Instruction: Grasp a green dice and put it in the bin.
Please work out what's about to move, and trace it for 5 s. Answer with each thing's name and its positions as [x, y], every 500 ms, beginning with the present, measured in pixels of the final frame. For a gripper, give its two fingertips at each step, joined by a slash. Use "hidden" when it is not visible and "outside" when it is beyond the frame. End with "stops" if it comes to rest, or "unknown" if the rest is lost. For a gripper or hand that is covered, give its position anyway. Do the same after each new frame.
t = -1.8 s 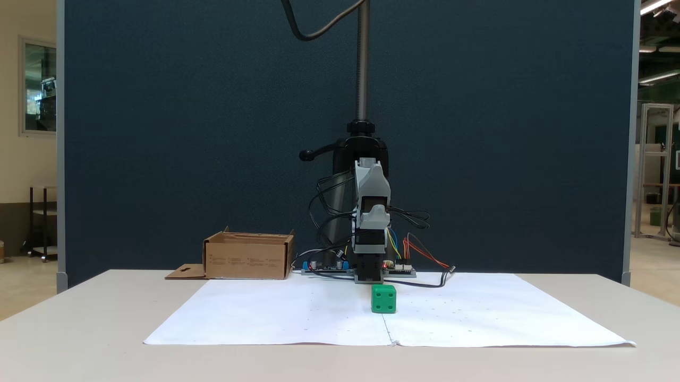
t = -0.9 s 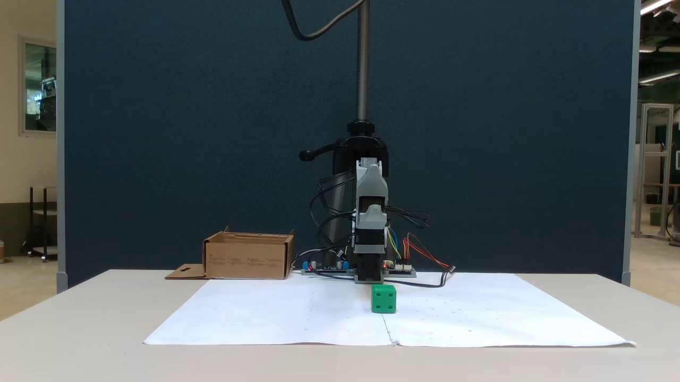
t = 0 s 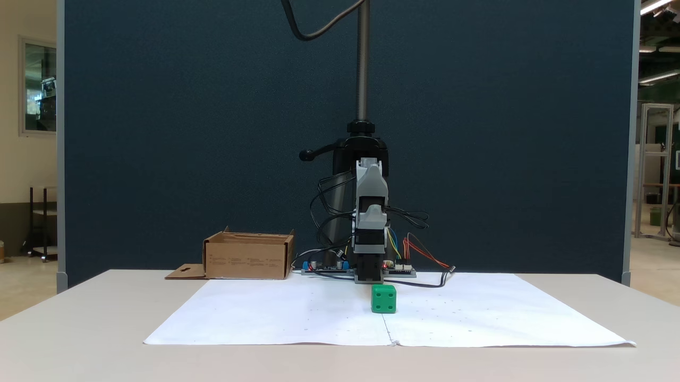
gripper: [375, 151]/[376, 178] [378, 138]/[379, 174] [385, 103]/[384, 141] [384, 174]/[382, 197] [375, 197]/[375, 211] [382, 208]/[381, 220] [383, 234]/[382, 244] [386, 245]/[384, 253] [387, 244]/[385, 253] [388, 248]/[386, 258] [387, 269]/[385, 274]

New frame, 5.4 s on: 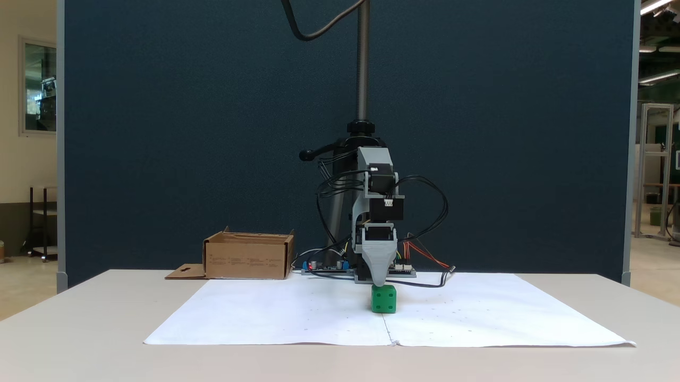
green dice: [384, 298] [384, 298] [384, 298] [383, 296] [380, 285] [376, 240] [321, 220] [276, 215] [246, 213] [253, 214] hidden
gripper: [388, 280]/[386, 284] [387, 298]/[385, 298] [387, 310]/[385, 309] [386, 316]/[386, 315] [384, 304]/[384, 305] [375, 242]/[377, 245] [291, 217]/[301, 225] [208, 205]/[222, 212] [216, 207]/[230, 213] [225, 214]/[238, 219] [218, 211]/[241, 220]

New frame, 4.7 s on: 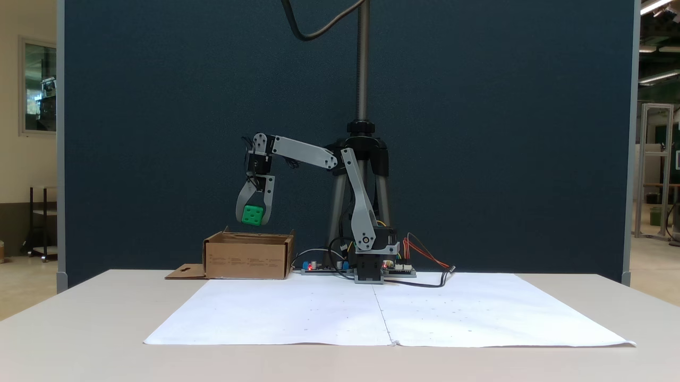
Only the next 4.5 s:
gripper: [223, 213]/[239, 219] [209, 202]/[233, 214] [247, 160]/[269, 186] [376, 188]/[375, 211] [385, 114]/[382, 151] [394, 156]/[391, 192] [392, 184]/[389, 219] [381, 174]/[379, 207] [379, 153]/[378, 180] [371, 151]/[368, 177]

